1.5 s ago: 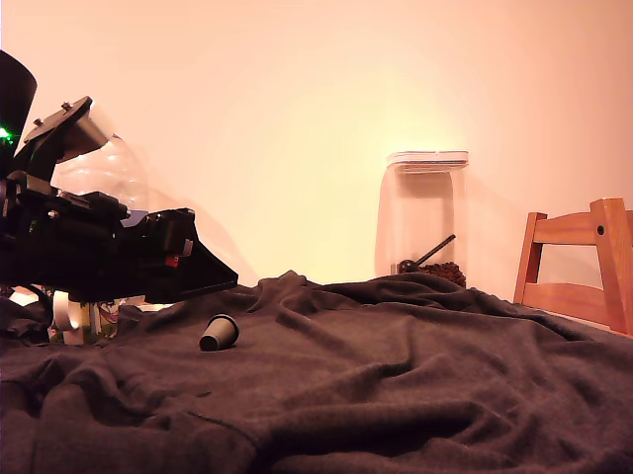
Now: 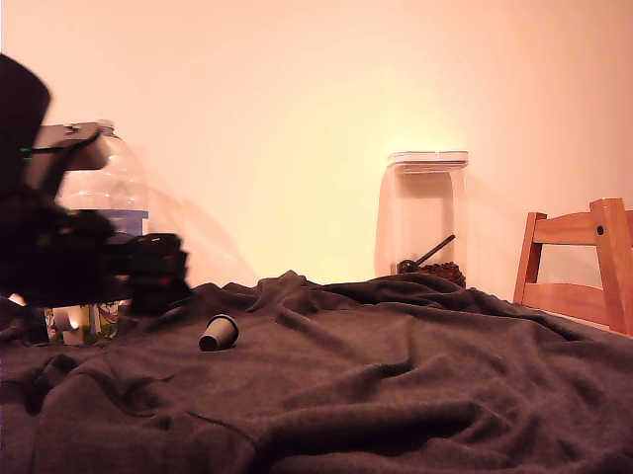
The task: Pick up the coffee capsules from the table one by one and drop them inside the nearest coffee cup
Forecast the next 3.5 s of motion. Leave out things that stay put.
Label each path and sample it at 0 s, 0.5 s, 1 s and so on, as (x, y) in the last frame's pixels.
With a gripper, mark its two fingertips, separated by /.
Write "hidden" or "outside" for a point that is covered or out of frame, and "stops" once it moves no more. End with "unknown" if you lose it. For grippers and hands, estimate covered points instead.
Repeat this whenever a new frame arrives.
grey coffee capsule: (220, 333) (220, 333) (220, 333) (220, 333) (223, 333) (222, 319) (209, 248) (155, 175)
gripper: (135, 290)/(190, 290) (166, 300)/(217, 301) (188, 321)/(235, 320) (193, 336)/(238, 334) (206, 343)/(223, 342) (210, 344)/(225, 344) (204, 267)/(218, 266) (139, 169)/(154, 168)

